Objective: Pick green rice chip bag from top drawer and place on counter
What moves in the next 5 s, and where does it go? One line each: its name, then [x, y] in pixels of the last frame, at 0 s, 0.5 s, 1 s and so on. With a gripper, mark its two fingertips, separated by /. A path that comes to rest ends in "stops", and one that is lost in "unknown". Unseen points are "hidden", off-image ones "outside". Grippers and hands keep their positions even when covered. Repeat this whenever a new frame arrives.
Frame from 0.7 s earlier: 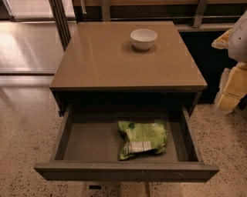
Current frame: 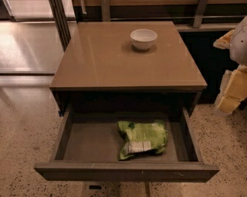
robot gripper: [217, 114]/[213, 45] [197, 118]/[200, 57] [178, 122]/[187, 70] [167, 126]/[180, 79] [168, 131]/[180, 88] [160, 135]/[174, 95] [152, 139]/[166, 101] [148, 142]/[161, 107] [145, 143]/[158, 112] [144, 142]/[156, 116] [144, 138]/[154, 118]

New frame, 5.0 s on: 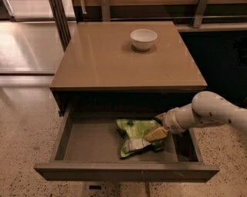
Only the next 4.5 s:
green rice chip bag: [141, 137] [140, 133] [139, 130] [143, 109] [147, 89] [149, 73] [150, 62] [151, 54] [152, 55] [153, 55]
robot gripper: [144, 138]/[154, 118] [145, 133]/[153, 114] [146, 127]/[151, 111] [150, 107]/[156, 91] [154, 86]/[161, 71] [154, 69]/[161, 57] [154, 54]/[161, 46] [155, 45]/[162, 38] [154, 46]/[162, 37] [151, 51]/[166, 32]

